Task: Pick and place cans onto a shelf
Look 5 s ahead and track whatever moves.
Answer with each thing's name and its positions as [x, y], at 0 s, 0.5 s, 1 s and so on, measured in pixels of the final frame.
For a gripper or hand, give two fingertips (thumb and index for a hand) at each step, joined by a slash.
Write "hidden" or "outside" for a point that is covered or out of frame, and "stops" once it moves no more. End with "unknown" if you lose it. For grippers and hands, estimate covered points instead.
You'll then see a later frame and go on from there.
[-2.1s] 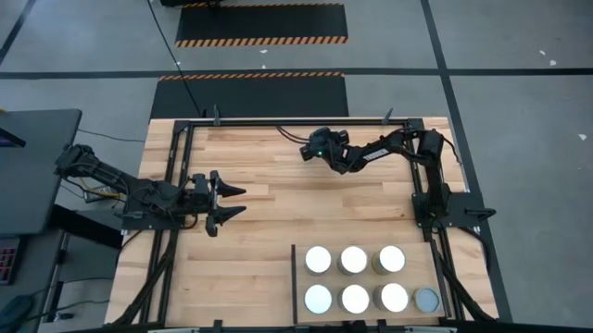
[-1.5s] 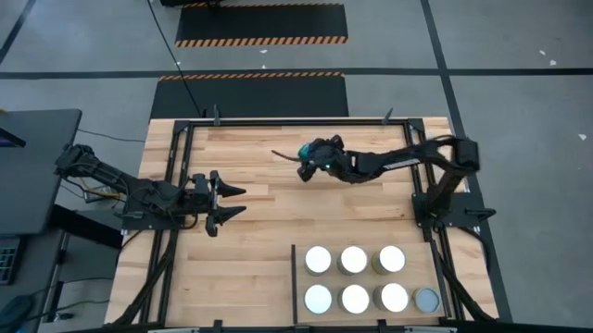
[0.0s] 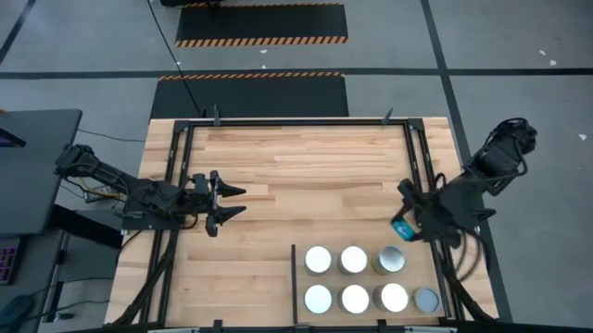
short teal can: [403, 228] [422, 250] [429, 263] [425, 265] [421, 263] stops
robot's right gripper: [409, 241]/[393, 224] [438, 264]/[418, 252] [446, 273]/[426, 266] [438, 277]/[420, 279] [436, 269]/[418, 274] [438, 267]/[417, 272] [444, 275]/[421, 276] [432, 263]/[425, 261] [427, 264]/[426, 264] stops

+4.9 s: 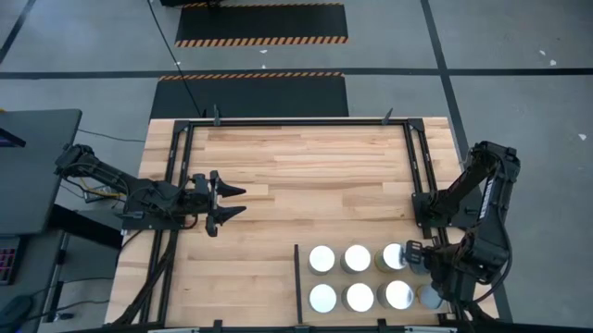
robot's right gripper: [427, 262]/[427, 262] [427, 258]/[427, 258] [427, 260]/[426, 260] [437, 295]/[436, 295] [433, 295]/[433, 295] [432, 299]/[432, 299] [429, 295]/[428, 295] [431, 298]/[430, 298] [439, 288]/[439, 288] [433, 225]/[433, 225] [378, 173]/[378, 173]

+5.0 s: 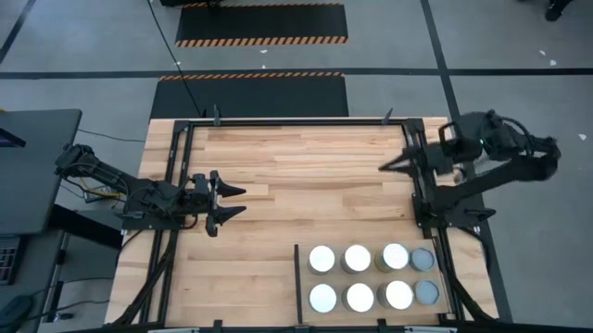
human hand: outside outside outside outside [521, 8]/[524, 14] [392, 31]/[395, 40] outside outside outside outside [3, 62]/[1, 68]
robot's left gripper: [246, 192]/[246, 207] [246, 192]/[246, 207] [246, 192]/[246, 207] [246, 191]/[246, 207] [246, 191]/[246, 207] [246, 191]/[246, 207] [246, 191]/[246, 207] [246, 191]/[246, 207] [246, 191]/[246, 207] [246, 179]/[249, 197] [221, 176]/[220, 195]
robot's right gripper: [378, 173]/[378, 173] [374, 147]/[374, 147] [405, 168]/[405, 168] [371, 181]/[371, 181] [370, 188]/[370, 188] [371, 200]/[371, 200] stops

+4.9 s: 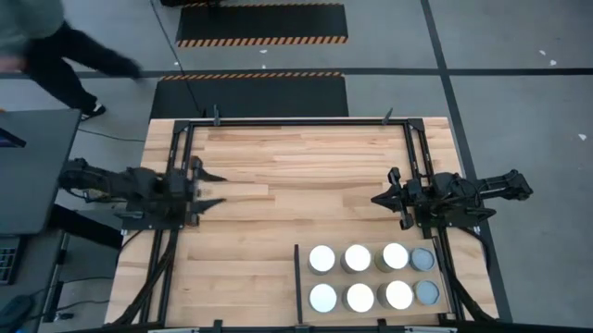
robot's left gripper: [230, 181]/[230, 200] [222, 173]/[225, 190] [230, 174]/[232, 188] [233, 184]/[232, 200] stops

